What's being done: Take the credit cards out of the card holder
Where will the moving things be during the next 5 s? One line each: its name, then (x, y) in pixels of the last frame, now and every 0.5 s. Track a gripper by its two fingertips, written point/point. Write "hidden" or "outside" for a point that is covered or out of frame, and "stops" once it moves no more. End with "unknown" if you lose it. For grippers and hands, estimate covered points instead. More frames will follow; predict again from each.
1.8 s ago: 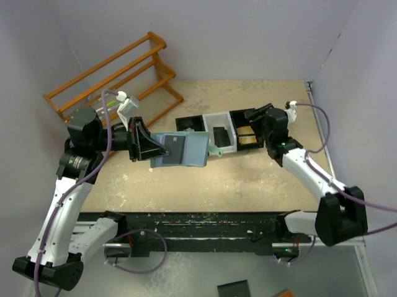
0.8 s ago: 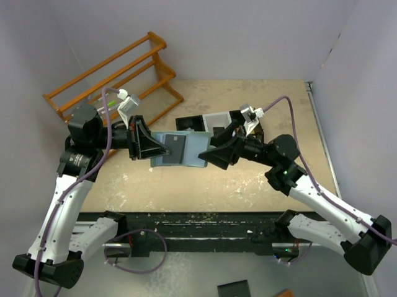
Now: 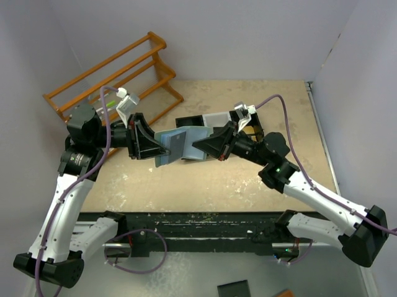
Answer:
green card holder: (182, 145) (182, 146) (182, 147) (180, 146) (180, 147) (181, 152) (182, 154) (182, 154) (186, 154) (189, 151) (189, 149)
black credit card: (177, 147) (177, 149) (186, 148) (192, 148) (193, 149) (195, 153) (196, 156) (196, 156) (201, 156) (203, 154) (202, 152)
robot's left gripper: (171, 147)/(171, 150) (171, 148)/(171, 151) (171, 150)/(170, 154) (169, 138)/(171, 142) (171, 144)/(172, 145) (171, 149)/(171, 150) (171, 150)/(171, 151) (172, 150)/(172, 151) (173, 150)/(172, 151) (175, 152)/(173, 160) (175, 154)/(174, 158)
robot's right gripper: (194, 142)/(194, 142) (194, 142)/(194, 142) (191, 145)/(192, 144) (191, 146)/(191, 145) (190, 147)/(190, 146) (205, 145)/(210, 138) (213, 152)/(215, 142) (210, 155)/(211, 142) (194, 154)/(195, 152) (197, 152)/(197, 151) (193, 148)/(193, 148)

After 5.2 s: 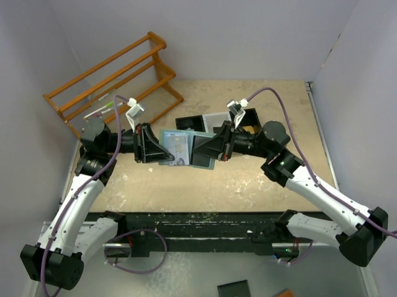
green card holder: (188, 149) (188, 146) (187, 143) (187, 142) (187, 142) (185, 141) (186, 142) (187, 144) (187, 145) (185, 145) (183, 145)
black credit card: (202, 152) (201, 148) (201, 144) (201, 143) (201, 142) (200, 142) (200, 144) (200, 148) (200, 149) (198, 149) (196, 148)
silver credit card: (178, 150) (179, 147) (179, 144) (179, 144) (179, 143) (178, 142) (179, 143) (180, 146) (180, 147) (178, 146) (176, 146)
robot's right gripper: (194, 149)/(194, 149) (208, 138)/(212, 135) (221, 131)/(224, 124) (190, 150)/(192, 147) (188, 151)/(189, 148) (186, 149)/(186, 148) (186, 150)/(186, 150) (188, 153)/(188, 153) (192, 158)/(192, 157) (187, 153)/(187, 153) (185, 152)/(185, 152)

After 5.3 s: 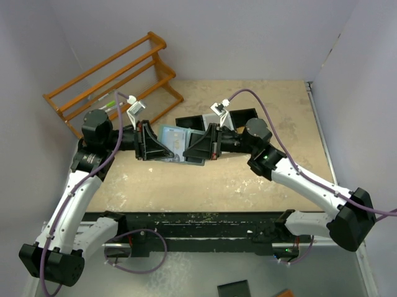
green card holder: (182, 145) (183, 147) (184, 148) (184, 148) (183, 147) (182, 146) (175, 146) (175, 155) (180, 156) stops
black credit card: (195, 148) (196, 152) (197, 154) (196, 154) (195, 152) (194, 152) (190, 149) (191, 157) (195, 156) (199, 155) (199, 155)
silver credit card: (176, 146) (178, 148) (178, 149) (178, 149) (177, 147) (176, 147) (169, 148) (171, 156) (176, 158) (181, 157) (188, 156)
robot's right gripper: (183, 153)/(183, 153) (188, 156)/(188, 156) (192, 153)/(192, 152) (187, 151)/(187, 150) (186, 151)/(186, 150) (184, 151)/(183, 149) (178, 148)/(178, 147) (177, 156)/(177, 156) (184, 156)/(184, 156) (187, 156)/(187, 156) (195, 154)/(195, 154)

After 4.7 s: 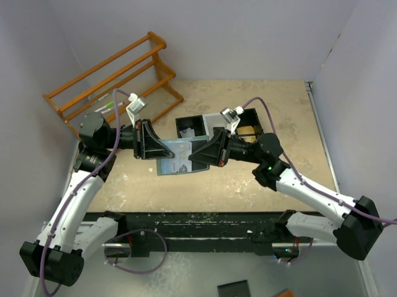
green card holder: (183, 155) (182, 155) (180, 145) (170, 142) (169, 144) (171, 148) (173, 148) (176, 140) (179, 130) (180, 130) (179, 137)
black credit card: (199, 155) (199, 155) (194, 144) (181, 139) (181, 142) (184, 147) (186, 147) (189, 138) (193, 127) (195, 127) (187, 132)
silver credit card: (182, 157) (191, 156) (209, 147) (208, 138) (200, 127) (188, 128) hidden hidden (193, 139) (193, 139) hidden
robot's left gripper: (174, 153)/(174, 153) (174, 153)/(174, 153) (173, 144)/(173, 144) (164, 141)/(165, 141) (162, 144)/(162, 145) (163, 147)/(164, 148) (164, 148)/(164, 149) (165, 142)/(166, 143) (169, 127)/(169, 128) (170, 130)/(170, 130) (164, 135)/(172, 149)
robot's right gripper: (189, 155)/(189, 155) (197, 153)/(197, 153) (215, 146)/(215, 146) (214, 138)/(214, 138) (204, 125)/(204, 125) (190, 131)/(190, 131) (189, 128)/(194, 129) (193, 123)/(206, 123) (210, 146)/(212, 139) (198, 134)/(196, 130) (189, 135)/(190, 135)

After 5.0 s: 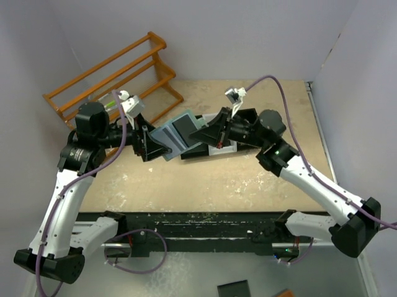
green card holder: (178, 135) (185, 160) (177, 167) (173, 166) (176, 154) (178, 153) (179, 162) (181, 166) (183, 169) (183, 167) (184, 156)
black credit card: (187, 130) (188, 153) (180, 157) (175, 156) (177, 143) (175, 143) (170, 153) (169, 159) (171, 163) (172, 163) (174, 153)
robot's left gripper: (165, 134)/(172, 149) (167, 144)/(171, 159) (172, 151)/(173, 158) (175, 154)/(175, 154) (174, 137)/(174, 137) (174, 139)/(174, 141) (174, 147)/(174, 152) (173, 154)/(173, 158) (172, 162)/(172, 163) (172, 164)/(172, 164) (175, 148)/(175, 148)
robot's right gripper: (190, 135)/(190, 134) (192, 155)/(192, 155) (182, 161)/(182, 160) (179, 163)/(182, 154) (188, 151)/(188, 144) (181, 141)/(181, 141) (174, 151)/(174, 151) (176, 156)/(176, 155) (177, 159)/(177, 159) (177, 158)/(178, 155) (204, 126)/(209, 118)

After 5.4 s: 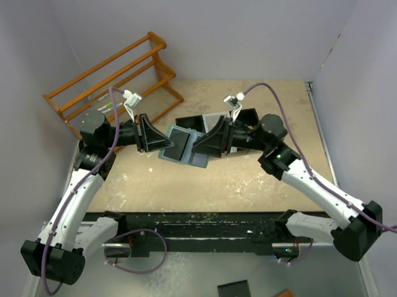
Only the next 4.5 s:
green card holder: (184, 147) (184, 145) (184, 145) (184, 147) (183, 149) (180, 147) (174, 139) (172, 143) (176, 153) (179, 159)
black credit card: (176, 144) (176, 143) (175, 144) (176, 146) (179, 149) (189, 149) (208, 145) (221, 134) stops
robot's left gripper: (175, 142)/(175, 142) (175, 141)/(175, 141) (174, 141)/(174, 141) (174, 143)/(174, 143) (174, 145)/(174, 145) (174, 145)/(174, 145) (169, 136)/(169, 137) (164, 139)/(164, 139) (167, 154)/(167, 154) (166, 156)/(166, 157)
robot's right gripper: (192, 149)/(192, 144) (183, 150)/(183, 147) (182, 146)/(182, 146) (182, 148)/(182, 148) (185, 152)/(185, 152) (193, 151)/(193, 151) (213, 146)/(214, 146) (226, 126)/(227, 126) (228, 136)/(228, 136) (222, 137)/(223, 137)

